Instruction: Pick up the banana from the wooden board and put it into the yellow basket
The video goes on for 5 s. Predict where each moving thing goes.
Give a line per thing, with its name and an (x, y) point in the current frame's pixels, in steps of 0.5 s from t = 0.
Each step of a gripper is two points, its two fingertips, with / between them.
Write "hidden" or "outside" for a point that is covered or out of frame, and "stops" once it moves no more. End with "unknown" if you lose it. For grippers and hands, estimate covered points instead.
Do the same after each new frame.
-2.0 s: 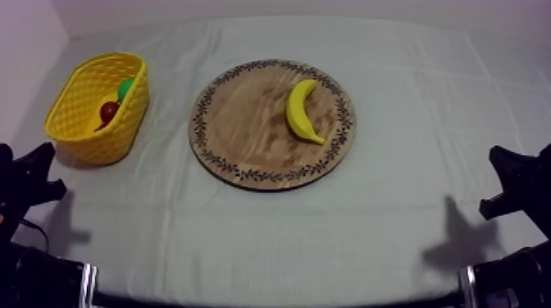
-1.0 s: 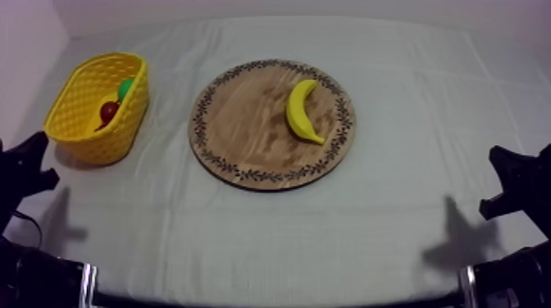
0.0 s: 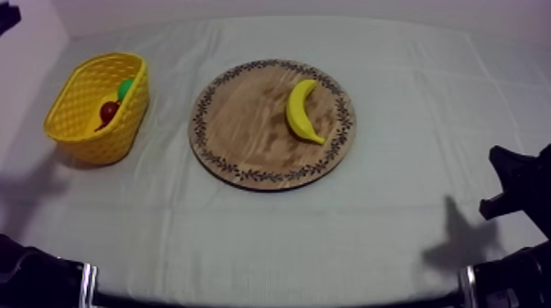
yellow banana: (301, 112) (301, 112) (301, 112) (301, 112) (301, 112) (301, 112) (301, 112) (301, 112) (301, 112) (301, 112) (281, 95)
robot's left gripper: (17, 19)/(17, 19) outside outside outside outside outside (241, 47)/(292, 50) (263, 77)/(307, 81) (269, 93)/(310, 98) (274, 99)/(310, 105) (284, 96)/(303, 99)

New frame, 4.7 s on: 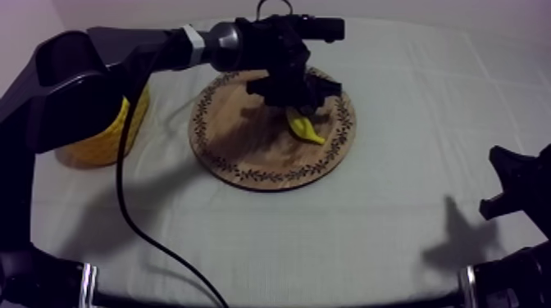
yellow banana: (301, 112) (268, 84) (235, 56) (189, 31) (110, 24) (74, 44) (71, 82) (81, 101) (96, 110) stops
robot's left gripper: (278, 98)/(308, 103) (282, 95)/(300, 98) (259, 51)/(279, 52) (167, 31)/(188, 29) (89, 8)/(108, 2) (55, 38)/(72, 36) (64, 76)/(81, 78) (61, 78)/(89, 78) (54, 63)/(89, 59) (42, 25)/(47, 23) (15, 41)/(15, 41)

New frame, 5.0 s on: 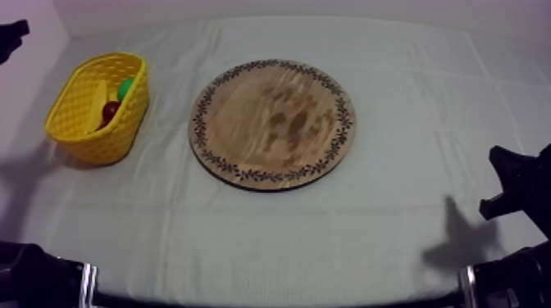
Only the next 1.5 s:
robot's left gripper: (15, 41)/(15, 41) (13, 106)/(13, 106) (40, 147)/(40, 147) (44, 151)/(44, 151)

